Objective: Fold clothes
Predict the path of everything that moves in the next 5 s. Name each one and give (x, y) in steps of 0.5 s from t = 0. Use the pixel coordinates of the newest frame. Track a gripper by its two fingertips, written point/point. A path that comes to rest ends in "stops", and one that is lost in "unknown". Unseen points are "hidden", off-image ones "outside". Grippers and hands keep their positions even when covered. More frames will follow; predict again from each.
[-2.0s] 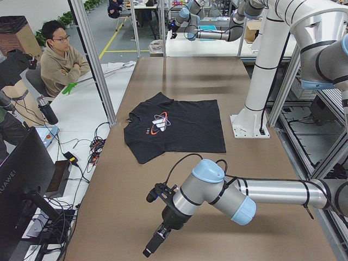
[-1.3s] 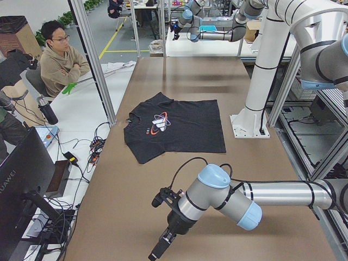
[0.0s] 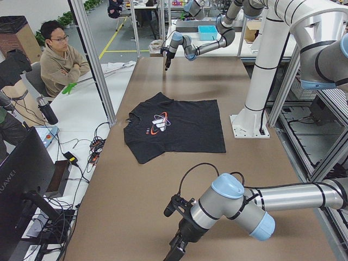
left gripper: (167, 260)/(163, 260) (166, 260)/(162, 260) (165, 260)/(161, 260) (164, 260)/(159, 260) (162, 260)/(157, 260) (161, 260)/(156, 260) (161, 260)/(156, 259) (160, 260)/(156, 258) (161, 260)/(157, 259) (157, 233)/(152, 231) (151, 201)/(147, 198)
right gripper: (165, 71)/(167, 70) (163, 80)/(165, 79) (160, 89)/(162, 88) (160, 91)/(162, 91) (160, 93)/(162, 93) (159, 93)/(160, 93) (159, 96)/(160, 96) (159, 100)/(160, 100) (158, 104)/(159, 104) stops

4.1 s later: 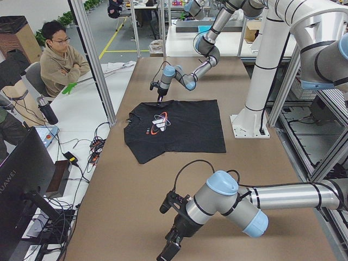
left gripper: (162, 260)/(157, 259) (156, 228)/(151, 226) (150, 195)/(146, 193) (145, 176)/(142, 174) (142, 167)/(139, 165) (141, 157)/(138, 155) (141, 148)/(139, 146) (141, 138)/(140, 137) (147, 132)/(146, 131) (152, 128)/(150, 127) (152, 128)/(150, 127)

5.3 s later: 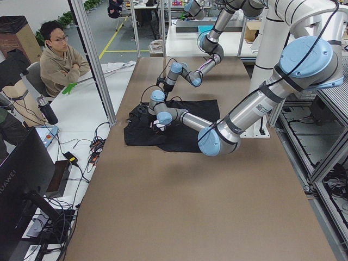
left gripper: (153, 128)/(150, 127) (155, 133)/(150, 132) (160, 137)/(156, 135) (166, 139)/(162, 138) (179, 140)/(175, 139) (188, 141)/(184, 139) (193, 141)/(189, 140) (193, 141)/(189, 140) stops
right gripper: (163, 103)/(165, 103) (163, 103)/(165, 103) (164, 104)/(166, 104) (164, 105)/(166, 105) (169, 103)/(172, 103) (181, 101)/(183, 101) (194, 100)/(197, 100) (203, 101)/(205, 101) (211, 101)/(213, 101) (215, 101)/(217, 101) (215, 102)/(217, 102)

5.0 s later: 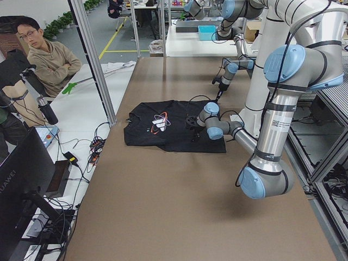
black printed T-shirt: (175, 126) (175, 126) (175, 126) (175, 126) (175, 126) (175, 126) (175, 126) (176, 126) (177, 125) (170, 124) (164, 123)
left gripper: (196, 142)/(192, 141) (207, 146)/(203, 145) (218, 150)/(214, 149) (227, 154)/(224, 152) (227, 155)/(224, 153) (227, 153)/(225, 151) (227, 150)/(226, 149) (227, 144)/(225, 143) (225, 139)/(224, 138) (208, 137)/(205, 136) (190, 134)/(185, 133)
right gripper: (215, 102)/(217, 102) (216, 101)/(217, 101) (216, 101)/(217, 101) (216, 100)/(217, 101) (216, 100)/(217, 101) (216, 100)/(217, 100) (216, 99)/(217, 100) (216, 96)/(217, 97) (214, 93)/(216, 93) (197, 87)/(198, 88) (179, 82)/(180, 83)

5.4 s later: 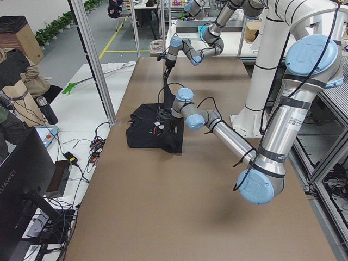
left gripper: (176, 132)/(170, 132) (158, 136)/(153, 136) (141, 141)/(137, 140) (139, 144)/(135, 143) (138, 147)/(133, 145) (138, 146)/(134, 145) (139, 145)/(134, 144) (139, 143)/(134, 142) (140, 142)/(135, 141) stops
right gripper: (165, 78)/(166, 78) (156, 84)/(157, 85) (148, 90)/(150, 90) (147, 93)/(149, 93) (150, 95)/(153, 96) (161, 97)/(164, 98) (170, 99)/(173, 100) (173, 100)/(176, 101) (177, 99)/(179, 100) (181, 98)/(183, 98) (196, 96)/(198, 96)

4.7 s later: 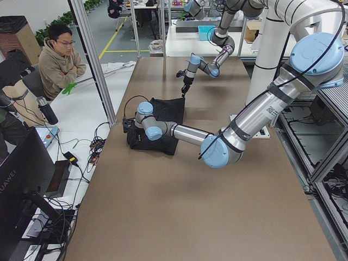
black printed T-shirt: (157, 126) (161, 125) (165, 125) (165, 125) (165, 125) (167, 124) (169, 124) (176, 122) (191, 120) (193, 119) (194, 119)
left gripper: (140, 141)/(135, 140) (140, 140)/(136, 139) (140, 139)/(136, 138) (141, 139)/(137, 138) (142, 139)/(138, 138) (143, 138)/(138, 138) (144, 138)/(139, 137) (144, 139)/(140, 138) (149, 142)/(144, 141) (165, 142)/(161, 141) (174, 143)/(170, 141)
right gripper: (182, 97)/(184, 98) (204, 95)/(206, 96) (222, 93)/(225, 94) (209, 98)/(211, 98) (195, 102)/(197, 103) (197, 102)/(199, 103) (201, 101)/(203, 102) (210, 101)/(212, 102) (223, 102)/(225, 103) (214, 101)/(216, 102) (208, 101)/(211, 102)

